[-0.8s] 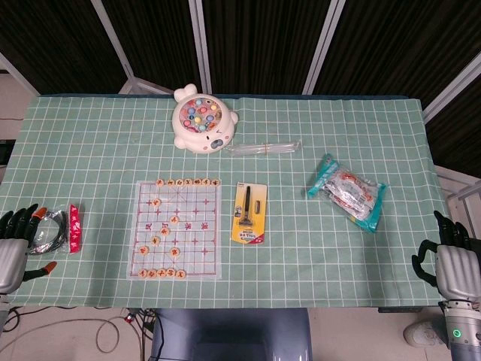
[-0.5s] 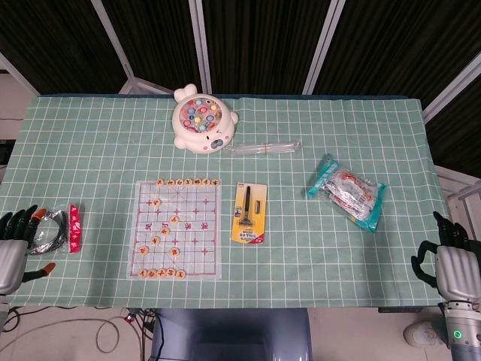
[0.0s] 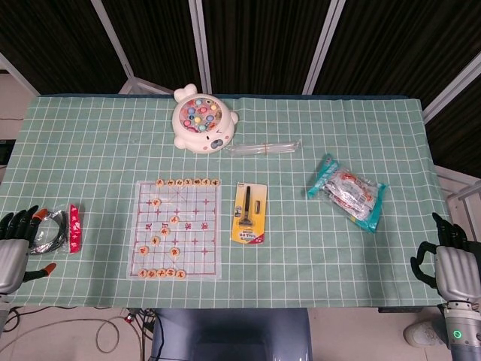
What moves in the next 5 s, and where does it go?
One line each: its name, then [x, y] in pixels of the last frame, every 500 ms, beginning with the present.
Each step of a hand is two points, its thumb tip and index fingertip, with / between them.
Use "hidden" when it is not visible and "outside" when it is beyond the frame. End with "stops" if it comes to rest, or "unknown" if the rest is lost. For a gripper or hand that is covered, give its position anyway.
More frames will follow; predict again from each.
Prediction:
left robot hand: [54, 265]/[45, 211] [56, 264]/[50, 210] [92, 239]/[96, 190] [122, 222]/[125, 202] [139, 216]/[143, 196] [154, 210]/[158, 191] [156, 209]/[159, 193] [156, 209]/[158, 196] [156, 208]/[158, 197] [159, 205]/[161, 193] [162, 205]/[164, 193]

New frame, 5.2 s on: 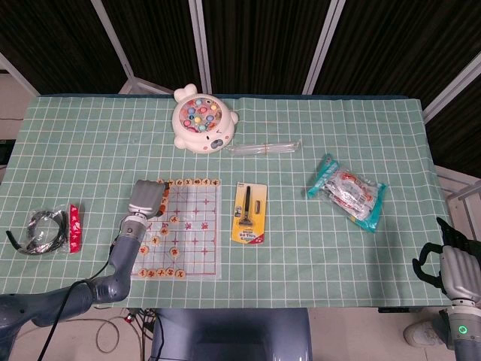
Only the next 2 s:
left robot hand: [163, 206]/[165, 195] [166, 207]/[168, 196] [166, 208]/[169, 193] [162, 208]/[167, 180] [157, 205]/[162, 170]

